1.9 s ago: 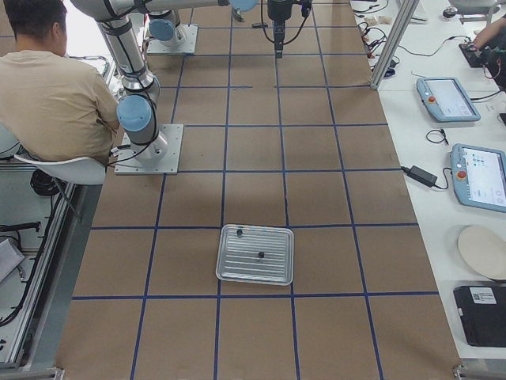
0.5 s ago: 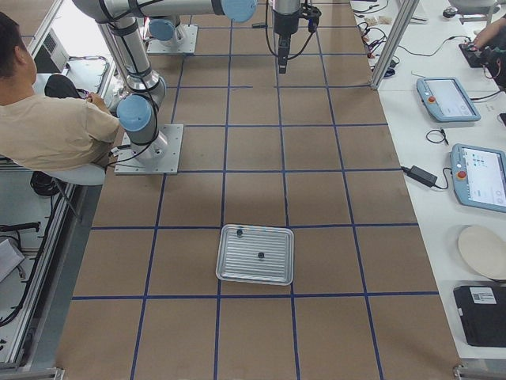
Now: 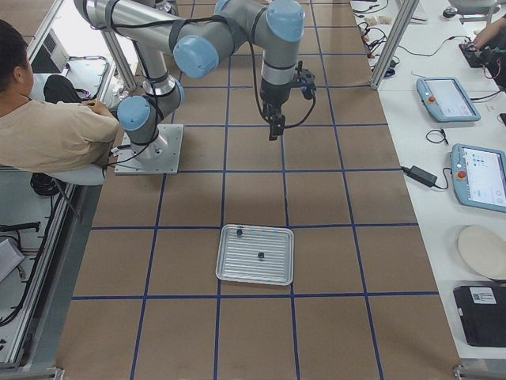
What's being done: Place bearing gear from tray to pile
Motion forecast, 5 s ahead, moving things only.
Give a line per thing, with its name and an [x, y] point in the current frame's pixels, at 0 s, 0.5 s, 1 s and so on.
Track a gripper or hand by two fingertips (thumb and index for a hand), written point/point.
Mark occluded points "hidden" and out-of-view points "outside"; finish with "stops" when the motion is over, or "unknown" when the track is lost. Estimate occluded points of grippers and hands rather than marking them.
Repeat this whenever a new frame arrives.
small black bearing gear: [240, 233] [240, 233] [240, 233] [240, 233] hidden hidden hidden hidden [257, 171] [263, 116] [267, 94]
human hand on the left: [89, 104]/[83, 102] [90, 103]/[84, 100] [95, 102]/[92, 97] [98, 102]/[97, 96] [97, 104]/[98, 99] [96, 106]/[98, 102] stops
robot's right gripper: [268, 117]/[274, 138] [253, 188]/[264, 213] [245, 216]/[258, 239] [239, 220]/[252, 239] [236, 224]/[249, 240] [235, 229]/[245, 242] [237, 233]/[242, 239] [240, 217]/[243, 223] [250, 158]/[252, 163] [260, 109]/[261, 113] [267, 80]/[266, 84]

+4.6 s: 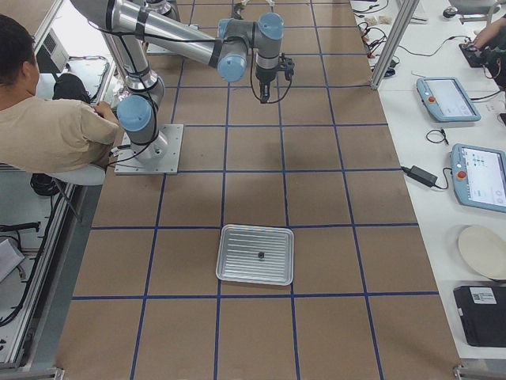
small black bearing gear: [264, 101] [269, 91] [273, 82] [273, 82] [273, 82] [273, 82] [273, 82] [273, 82] [274, 75] [277, 64] [280, 54]
small black bearing gear: [261, 255] [261, 255] [261, 255] [261, 255] [261, 255] [261, 255] hidden hidden hidden hidden [264, 146]
robot's left gripper: outside outside outside outside [277, 6]/[277, 16] [281, 37]/[281, 49] [278, 63]/[278, 75] [273, 74]/[273, 86] [273, 79]/[273, 87] [275, 78]/[275, 81] [279, 54]/[279, 57]
robot's right gripper: [262, 99]/[263, 103] [267, 75]/[267, 79] [272, 70]/[271, 77] [278, 72]/[279, 88] [274, 126]/[280, 145] [268, 200]/[276, 222] [261, 238]/[270, 261] [259, 247]/[267, 264] [262, 253]/[264, 258] [266, 215]/[268, 221] [263, 147]/[263, 152]

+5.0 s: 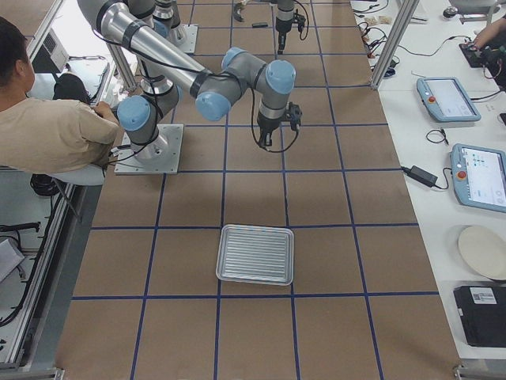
small black bearing gear: [264, 146] [266, 111] [268, 88] [268, 87] [268, 87] [268, 87] [268, 87] [268, 87] [268, 87] [268, 87] hidden
robot's left gripper: [279, 51]/[279, 54] [269, 36]/[269, 38] [266, 25]/[266, 27] [265, 14]/[265, 16] [270, 8]/[269, 14] [285, 14]/[283, 23] [278, 40]/[280, 50] [268, 66]/[271, 77] [265, 78]/[269, 89] [265, 82]/[269, 92] [269, 85]/[270, 88]
robot's right gripper: [262, 141]/[262, 146] [266, 96]/[265, 100] [270, 84]/[269, 87] [269, 83]/[268, 87] [282, 75]/[280, 88] [289, 68]/[286, 85] [279, 53]/[276, 70] [278, 54]/[276, 70] [276, 51]/[277, 66] stops

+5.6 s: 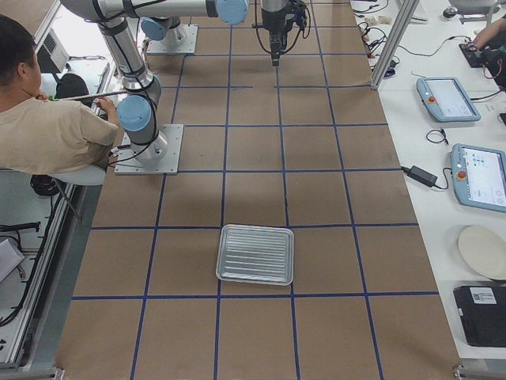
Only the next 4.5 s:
robot's left gripper: [280, 51]/[280, 54] [277, 17]/[277, 19] [268, 3]/[267, 5] [262, 8]/[261, 10] [262, 12]/[261, 14] [263, 12]/[262, 15] [270, 4]/[268, 10] outside/[277, 6] outside/[271, 2] outside

